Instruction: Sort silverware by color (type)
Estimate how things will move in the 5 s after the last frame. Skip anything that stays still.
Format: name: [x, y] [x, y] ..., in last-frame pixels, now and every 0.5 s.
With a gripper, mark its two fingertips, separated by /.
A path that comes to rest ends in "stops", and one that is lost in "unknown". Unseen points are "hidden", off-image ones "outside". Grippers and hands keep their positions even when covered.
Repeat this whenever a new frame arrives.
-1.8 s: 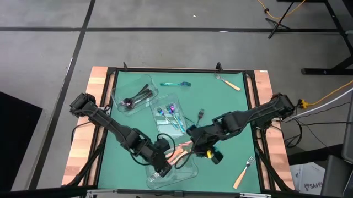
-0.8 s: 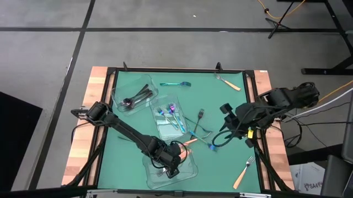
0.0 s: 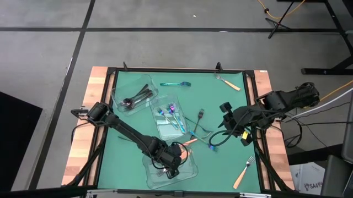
wooden-handled fork: [228, 83] [228, 83] [228, 83] hidden [228, 83] [228, 83] [228, 83] [227, 83] [224, 85] [218, 92] [209, 103]
robot's left gripper: [173, 163]/[174, 164] [173, 162]/[174, 165] [173, 165]/[174, 168] [169, 136]/[170, 140] [166, 115]/[167, 119] [164, 117]/[164, 120] [166, 118]/[167, 121] [167, 118]/[168, 121] [167, 120]/[168, 123] [160, 116]/[161, 119] [148, 118]/[149, 122]
robot's right gripper: [222, 134]/[219, 128] [222, 134]/[219, 128] [216, 114]/[214, 108] [221, 78]/[223, 73] [223, 66]/[225, 62] [222, 75]/[224, 72] [224, 82]/[226, 79] [223, 83]/[226, 80] [223, 83]/[223, 83] [215, 89]/[215, 89] [206, 104]/[206, 103]

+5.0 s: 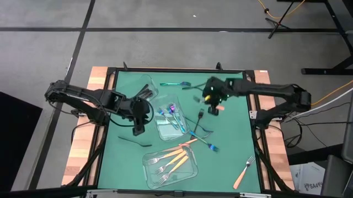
wooden-handled fork: [209, 103] [189, 136] [180, 153] [176, 160] [174, 163] [173, 166] stops
robot's left gripper: [148, 118]/[149, 122] [144, 125]/[145, 128] [139, 129]/[141, 132] [138, 132]/[140, 135] [139, 133]/[141, 136] [140, 133]/[141, 136] [140, 137]/[141, 140] [136, 139]/[137, 143] stops
robot's right gripper: [206, 104]/[206, 103] [189, 136]/[189, 136] [177, 154]/[177, 154] [170, 160]/[170, 160] [169, 158]/[169, 158] [169, 159]/[169, 157] [169, 159]/[168, 156] [174, 162]/[172, 160] [181, 159]/[180, 156] [182, 157]/[181, 154] [183, 153]/[182, 150]

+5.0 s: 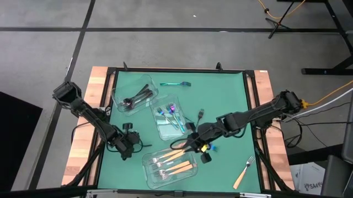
black fork: [135, 142] [139, 142] [145, 138] [152, 134] [159, 136] [162, 138] [166, 140] [167, 139] [169, 136] [175, 118] [175, 91]
robot's left gripper: [136, 140]/[136, 143] [137, 141]/[137, 142] [147, 139]/[147, 139] [154, 133]/[154, 133] [165, 134]/[165, 134] [168, 139]/[168, 139] [173, 137]/[173, 137] [173, 136]/[173, 137] [173, 132]/[173, 136] [167, 118]/[168, 122] [166, 120]/[167, 125]
robot's right gripper: [184, 152]/[183, 149] [191, 138]/[190, 135] [190, 127]/[190, 124] [189, 128]/[189, 125] [176, 134]/[176, 131] [171, 140]/[171, 137] [170, 142]/[169, 138] [169, 136]/[169, 136] [169, 132]/[169, 132] [169, 118]/[169, 118] [170, 93]/[170, 93]

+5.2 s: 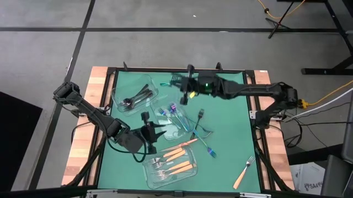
black fork: [175, 81] [163, 69] [151, 78] [147, 85] [143, 93] [140, 97] stops
robot's left gripper: [166, 126]/[167, 130] [160, 140]/[161, 144] [145, 164]/[145, 168] [140, 169]/[140, 173] [140, 169]/[140, 173] [140, 169]/[140, 173] [140, 169]/[140, 173] [140, 169]/[140, 173] [141, 167]/[142, 171] [149, 158]/[149, 163] [160, 142]/[160, 146]
robot's right gripper: [170, 83]/[170, 83] [153, 69]/[153, 69] [143, 79]/[143, 79] [143, 87]/[143, 87] [145, 91]/[145, 91] [147, 94]/[147, 94] [147, 94]/[146, 93] [146, 94]/[146, 92] [147, 93]/[147, 92] [154, 88]/[154, 86] [181, 85]/[181, 83]

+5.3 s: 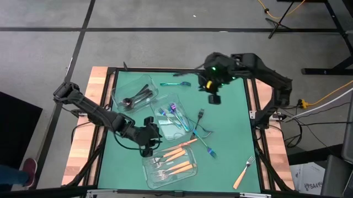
iridescent fork: [199, 125] [199, 125] [199, 125] [199, 125] [199, 125] [199, 125] [198, 125] [196, 124] [194, 120] [191, 112] [187, 103]
clear plastic container: [172, 117] [172, 117] [172, 117] [172, 117] [172, 117] [172, 117] [170, 117] [167, 119] [164, 121] [163, 122] [162, 123]
robot's left gripper: [162, 138]/[162, 142] [162, 137]/[162, 141] [162, 137]/[162, 141] [163, 137]/[163, 141] [163, 137]/[163, 141] [163, 137]/[163, 142] [163, 138]/[163, 142] [163, 138]/[163, 142] [163, 138]/[163, 142] [166, 137]/[167, 141] [165, 130]/[165, 134]
robot's right gripper: [200, 91]/[199, 89] [216, 111]/[216, 109] [208, 123]/[208, 121] [201, 129]/[201, 128] [200, 128]/[201, 122] [200, 129]/[201, 124] [201, 128]/[201, 126] [201, 127]/[201, 126] [202, 121]/[202, 121] [198, 110]/[198, 110] [192, 101]/[192, 101]

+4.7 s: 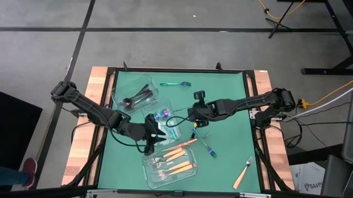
iridescent fork: [190, 108] [184, 100] [172, 109] [165, 116] [162, 122] stops
robot's left gripper: [166, 135]/[166, 139] [166, 125]/[167, 129] [165, 113]/[166, 117] [164, 112]/[165, 115] [162, 119]/[163, 122] [162, 125]/[162, 128] [162, 125]/[162, 128] [162, 126]/[162, 126] [162, 123]/[162, 124] [159, 122]/[159, 122] [162, 125]/[163, 126]
robot's right gripper: [194, 106]/[194, 106] [188, 98]/[188, 98] [172, 109]/[172, 109] [168, 115]/[168, 115] [165, 117]/[165, 117] [164, 116]/[164, 116] [164, 117]/[164, 117] [164, 117]/[164, 117] [164, 117]/[163, 115] [169, 115]/[168, 112] [181, 114]/[179, 112]

